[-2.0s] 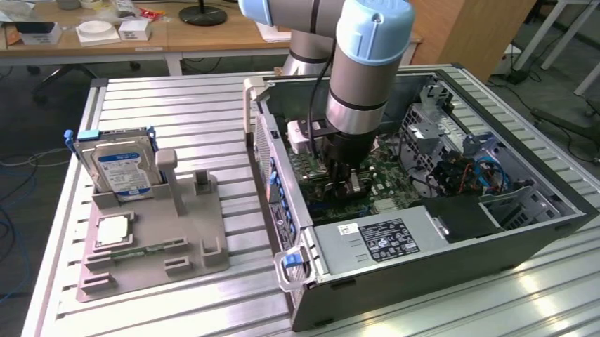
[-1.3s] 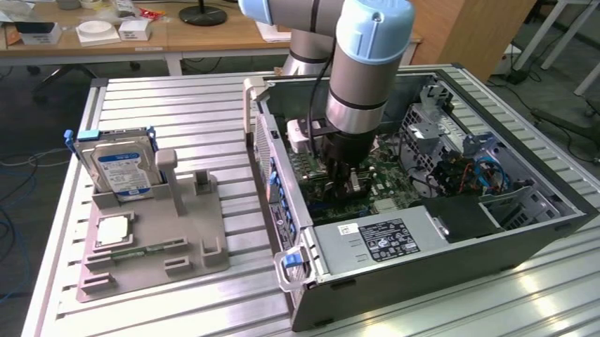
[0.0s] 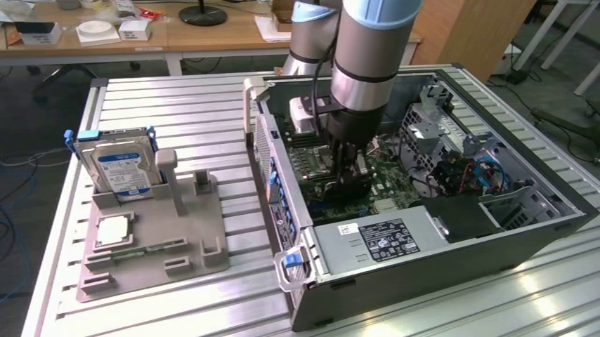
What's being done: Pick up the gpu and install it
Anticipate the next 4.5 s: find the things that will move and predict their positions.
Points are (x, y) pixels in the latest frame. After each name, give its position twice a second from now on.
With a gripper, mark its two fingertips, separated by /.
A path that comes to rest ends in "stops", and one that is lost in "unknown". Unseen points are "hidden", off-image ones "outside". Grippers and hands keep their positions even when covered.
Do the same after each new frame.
gripper: (336, 178)/(341, 189) (338, 173)/(342, 184) (340, 178)/(340, 178) (340, 178)/(340, 178) (340, 178)/(340, 178) (340, 178)/(340, 178) (335, 180)/(335, 180) (327, 181)/(327, 181) (317, 181)/(317, 181) (310, 179)/(310, 179)

